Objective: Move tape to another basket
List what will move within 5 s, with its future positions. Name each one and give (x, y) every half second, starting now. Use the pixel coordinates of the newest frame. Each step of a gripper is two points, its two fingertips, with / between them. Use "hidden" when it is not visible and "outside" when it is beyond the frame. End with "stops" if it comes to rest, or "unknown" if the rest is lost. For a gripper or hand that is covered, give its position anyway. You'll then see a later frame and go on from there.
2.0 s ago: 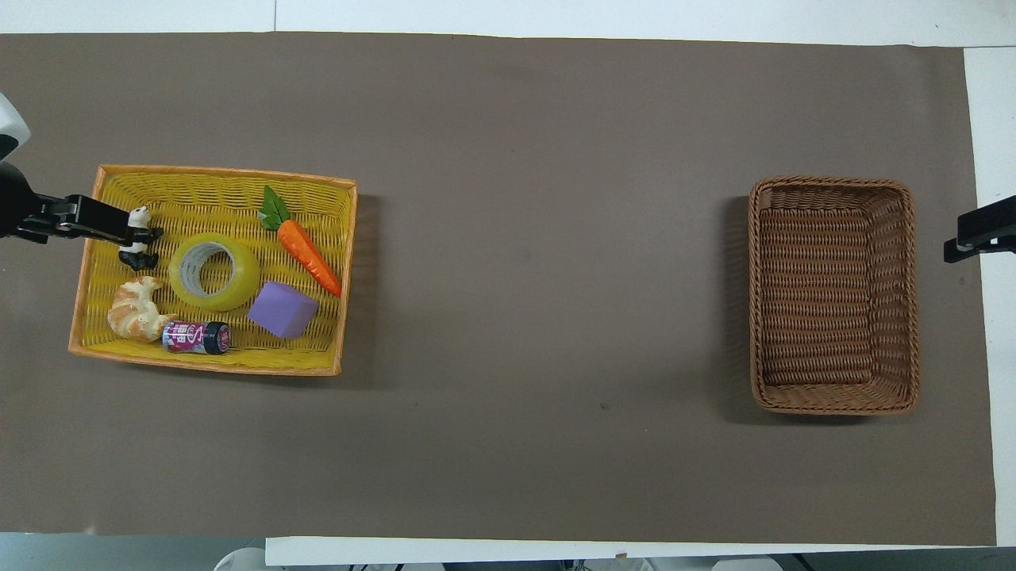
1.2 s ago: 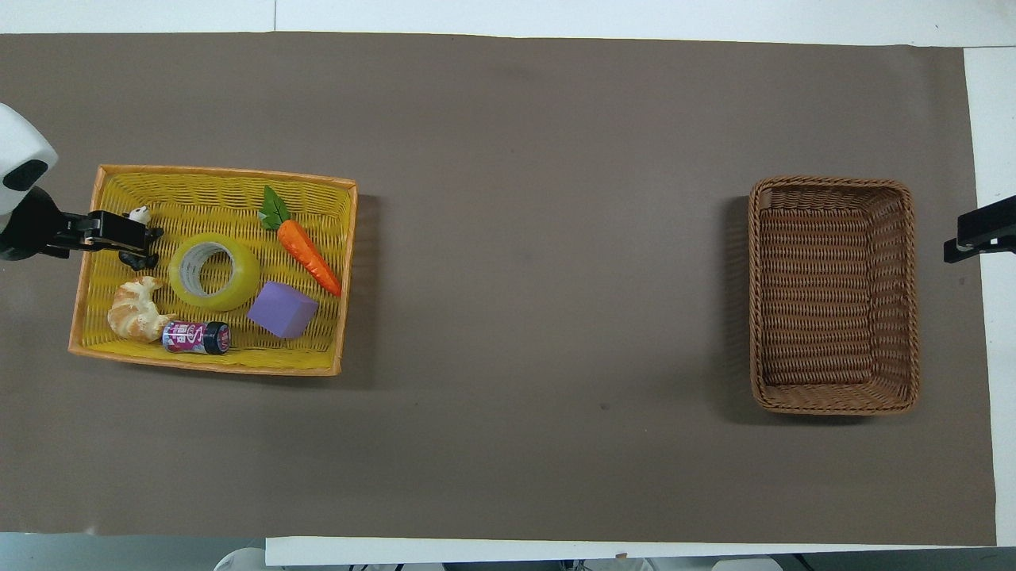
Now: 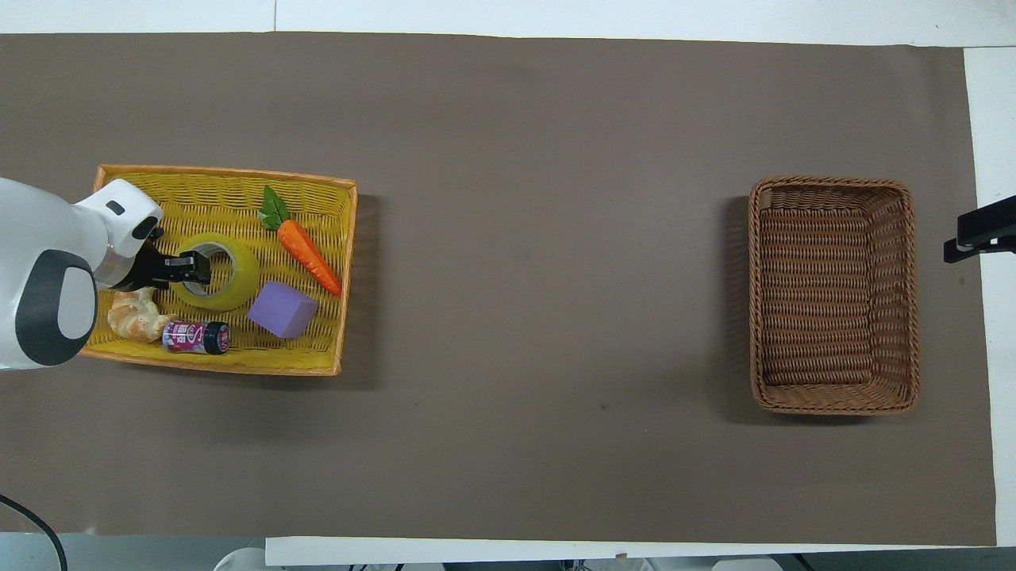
yellow tape roll: (214, 271) (219, 274) (212, 266) (240, 227) (394, 252) (473, 266) (491, 267) stops
robot's left gripper: (204, 278)/(165, 283) (205, 287)/(189, 289) (190, 273)/(177, 275) (223, 241)/(209, 245) (377, 261)/(363, 267) (460, 283)/(445, 289) (466, 283)/(452, 290) stops
robot's right gripper: outside/(952, 253) outside/(952, 253) outside/(952, 253) outside/(952, 253) outside/(952, 254) (923, 251)/(867, 243) (790, 245)/(762, 226) (682, 247)/(657, 227) (592, 239)/(567, 215) (570, 247)/(541, 224) (557, 254)/(527, 234)

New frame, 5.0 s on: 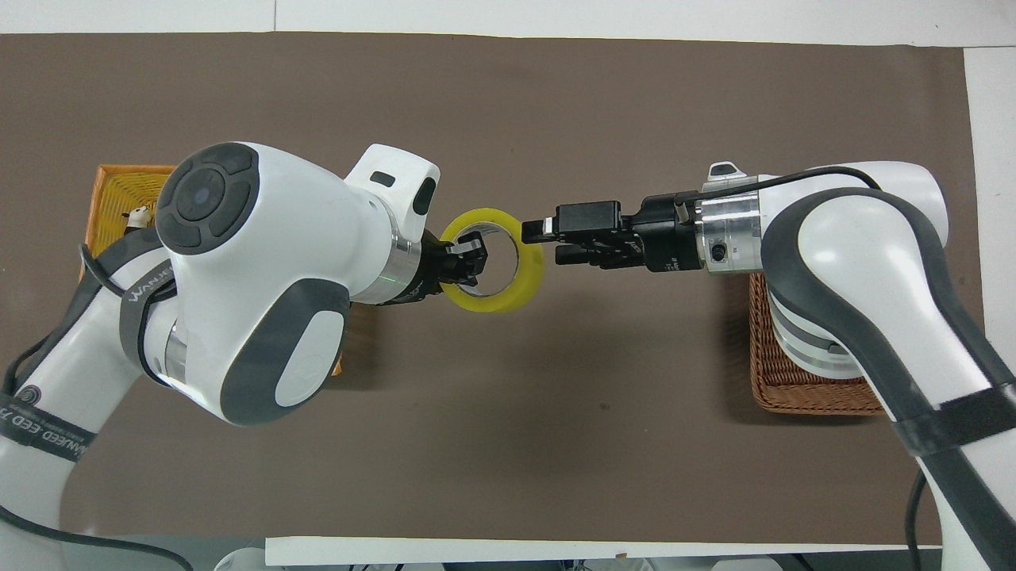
yellow tape roll: (491, 260) (491, 260) (491, 260) (491, 260) (491, 260) (492, 257) (556, 237) (755, 261) (833, 296) (830, 309) (823, 315)
robot's left gripper: (467, 277)/(453, 284) (467, 277)/(453, 284) (467, 277)/(452, 283) (467, 276)/(452, 283) (467, 277)/(452, 283) (473, 275)/(440, 290) (382, 216)/(318, 255) (168, 184)/(108, 225) (121, 197)/(50, 222) (93, 200)/(22, 223) (98, 199)/(27, 222)
robot's right gripper: (557, 254)/(527, 234) (554, 256)/(523, 236) (545, 259)/(513, 241) (534, 257)/(512, 244) (532, 256)/(512, 245) (534, 257)/(514, 246) (630, 242)/(617, 231) (799, 274)/(796, 265) (864, 306)/(864, 303) (860, 314)/(858, 314) (852, 320)/(848, 320)

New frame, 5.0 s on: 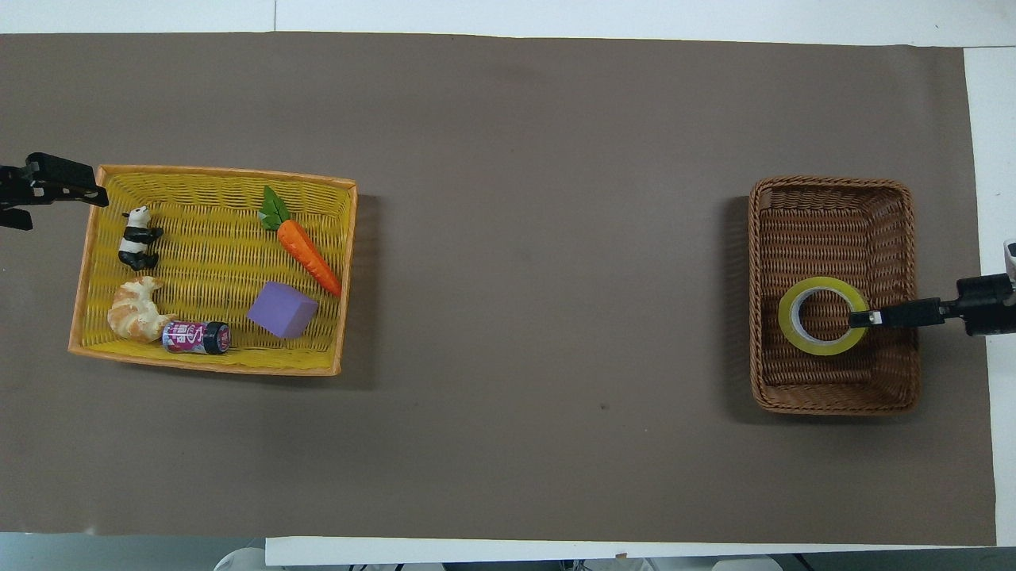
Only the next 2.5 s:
robot's left gripper: (98, 199)/(27, 222) (110, 200)/(36, 220) (111, 208)/(33, 224) (120, 218)/(42, 230) (113, 218)/(35, 231) (111, 218)/(33, 231)
robot's right gripper: (852, 320)/(848, 320) (885, 302)/(873, 309) (937, 260)/(902, 274) (983, 255)/(919, 266) outside/(947, 289) outside/(950, 275)

